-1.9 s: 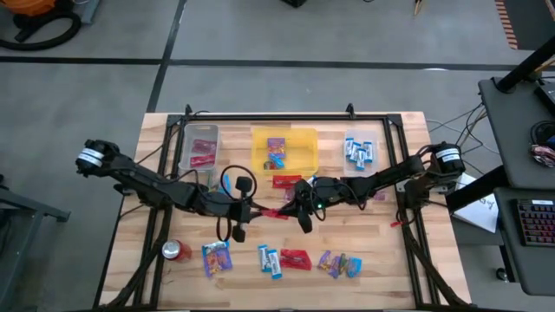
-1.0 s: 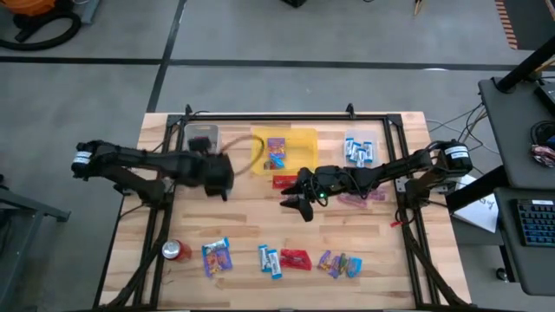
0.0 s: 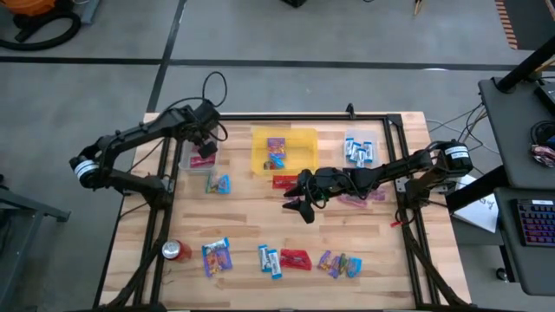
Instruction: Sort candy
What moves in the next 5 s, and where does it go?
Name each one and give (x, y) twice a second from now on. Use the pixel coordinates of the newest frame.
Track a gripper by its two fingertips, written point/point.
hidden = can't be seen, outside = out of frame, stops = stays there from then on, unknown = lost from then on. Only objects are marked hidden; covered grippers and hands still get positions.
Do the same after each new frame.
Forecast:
purple candy packet: (330, 263) (330, 263) (330, 263) (330, 263) (330, 263) (330, 263) (330, 264) hidden hidden hidden (307, 216)
robot's left gripper: (200, 134)/(200, 135) (201, 138)/(203, 141) (207, 141)/(211, 147) (241, 157)/(243, 164) (257, 198)/(256, 207) (260, 195)/(260, 203) stops
robot's right gripper: (283, 205)/(284, 196) (283, 205)/(284, 196) (307, 248)/(296, 239) (323, 260)/(313, 255) (313, 248)/(312, 244) (332, 254)/(335, 250) (332, 252)/(335, 245) (329, 262)/(333, 251) (326, 258)/(329, 251) (325, 253)/(325, 252) (310, 213)/(310, 213)

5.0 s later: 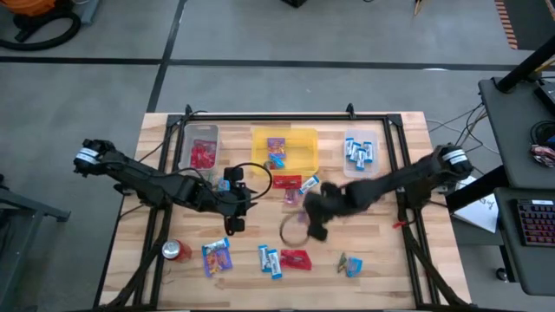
purple candy packet: (307, 216) (298, 138) hidden (300, 153) stops
robot's left gripper: (256, 193)/(256, 201) (250, 193)/(251, 201) (249, 192)/(249, 200) (248, 192)/(250, 200) (247, 192)/(248, 200) (232, 194)/(235, 200) (226, 219)/(227, 226) (222, 227)/(223, 238) (220, 233)/(222, 244) (221, 235)/(222, 246) (222, 238)/(222, 239)
robot's right gripper: (310, 213)/(310, 213) (302, 135)/(302, 135) (297, 142)/(298, 141) (294, 141)/(298, 138) (293, 163)/(295, 158) (308, 194)/(309, 188) (313, 203)/(313, 196) (310, 209)/(311, 202) stops

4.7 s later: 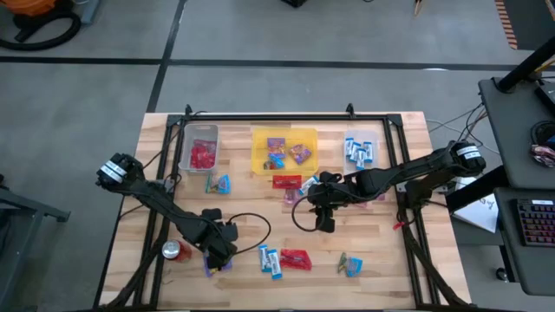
blue and white candy bar: hidden hidden (238, 210) (265, 192) (277, 191) (280, 185) (282, 184) (282, 184) (295, 177) (350, 146) hidden
robot's left gripper: (221, 235)/(222, 244) (222, 236)/(222, 236) (244, 206)/(244, 206) (268, 189)/(268, 189) (281, 188)/(281, 188) (283, 182)/(283, 182) (287, 184)/(287, 184) (286, 184)/(286, 184) (281, 180)/(285, 187) (265, 176)/(268, 183) (263, 178)/(266, 185)
robot's right gripper: (310, 210)/(311, 204) (310, 210)/(311, 204) (297, 211)/(297, 204) (282, 196)/(283, 189) (277, 195)/(278, 189) (278, 190)/(280, 184) (277, 189)/(279, 184) (277, 187)/(277, 186) (282, 181)/(282, 181) (352, 151)/(352, 151) (355, 153)/(361, 151)

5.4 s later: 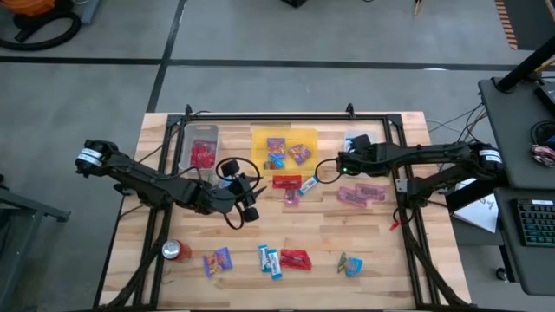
pink candy packet: (352, 198) (352, 198) (352, 198) (352, 198) (352, 199) (350, 200) (338, 202) (322, 208) (318, 207) stops
robot's left gripper: (263, 178)/(266, 185) (267, 195)/(268, 202) (266, 194)/(267, 202) (265, 194)/(267, 202) (265, 194)/(267, 202) (265, 194)/(267, 202) (268, 201)/(268, 209) (269, 205)/(269, 213) (277, 209)/(277, 217) stops
robot's right gripper: (354, 154)/(362, 151) (334, 173)/(340, 167) (346, 210)/(348, 202) (349, 204)/(352, 195) (347, 203)/(348, 198) (347, 203)/(347, 203) (330, 206)/(330, 206) (323, 208)/(323, 208) (322, 207)/(322, 207) (319, 203)/(319, 202) (320, 211)/(323, 200)

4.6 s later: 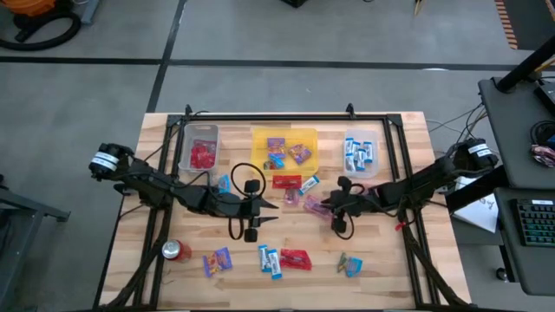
pink candy packet: (318, 207) (317, 207) (316, 206) (315, 205) (307, 202) (301, 199) (296, 197) (290, 196) (256, 185) (222, 175) (204, 155)
robot's left gripper: (278, 209)/(278, 216) (279, 208)/(279, 216) (279, 208)/(279, 216) (279, 208)/(279, 216) (282, 203)/(282, 211) (284, 195)/(284, 202) (285, 192)/(286, 200) (286, 195)/(286, 197) (281, 191)/(281, 192) (230, 150)/(230, 150) (200, 130)/(200, 130)
robot's right gripper: (320, 205)/(320, 203) (320, 212)/(323, 200) (320, 213)/(324, 203) (320, 209)/(320, 209) (314, 205)/(314, 205) (306, 199)/(306, 198) (295, 196)/(295, 195) (286, 199)/(286, 198) (286, 198)/(290, 188) (288, 195)/(293, 183) (289, 196)/(293, 185)

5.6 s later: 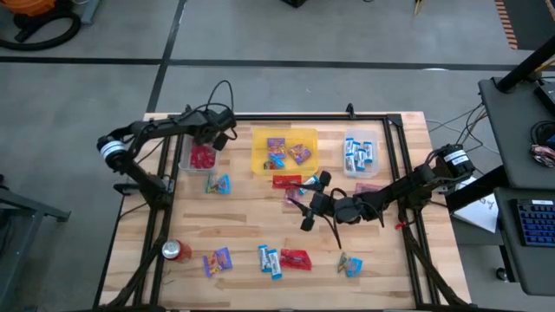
robot's left gripper: (199, 131)/(199, 131) (199, 133)/(199, 133) (198, 132)/(201, 134) (198, 131)/(204, 135) (200, 129)/(206, 133) (210, 126)/(217, 130) (245, 181)/(246, 191) (250, 188)/(250, 197) stops
robot's right gripper: (289, 197)/(294, 186) (289, 197)/(294, 186) (289, 197)/(294, 186) (289, 197)/(294, 186) (289, 197)/(294, 186) (289, 197)/(294, 186) (297, 229)/(298, 219) (339, 247)/(344, 238) (357, 265)/(359, 253) (352, 267)/(355, 256) (352, 265)/(354, 258)

